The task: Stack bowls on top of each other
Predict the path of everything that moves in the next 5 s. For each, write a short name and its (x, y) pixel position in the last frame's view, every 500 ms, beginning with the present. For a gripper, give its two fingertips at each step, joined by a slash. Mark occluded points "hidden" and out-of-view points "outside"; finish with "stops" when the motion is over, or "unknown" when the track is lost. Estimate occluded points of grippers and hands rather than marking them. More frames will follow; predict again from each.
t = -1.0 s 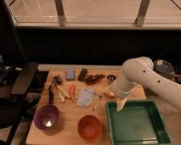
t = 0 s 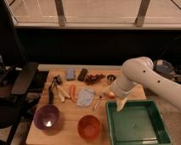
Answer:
red bowl: (90, 128) (90, 128) (90, 128) (90, 128) (90, 128) (90, 128) (90, 128) (90, 128) (90, 128) (93, 126) (79, 122)
robot's right gripper: (117, 110)/(102, 94) (117, 110)/(102, 94) (117, 110)/(102, 94) (110, 112)/(93, 99) (98, 119)/(82, 105) (92, 123)/(78, 108) (90, 125)/(76, 111) (88, 126)/(79, 115) (84, 123)/(83, 122) (85, 120)/(84, 119) (81, 108)/(80, 107)

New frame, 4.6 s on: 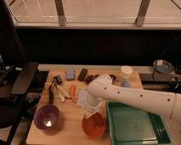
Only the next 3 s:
red bowl: (94, 125) (76, 121) (58, 118) (41, 115) (31, 117) (38, 116) (45, 117)
robot's right gripper: (84, 117)/(84, 116) (77, 108)/(76, 107) (53, 107)/(51, 106) (26, 111)/(24, 110) (19, 118)/(10, 116) (36, 115)/(15, 109) (46, 112)/(27, 105)

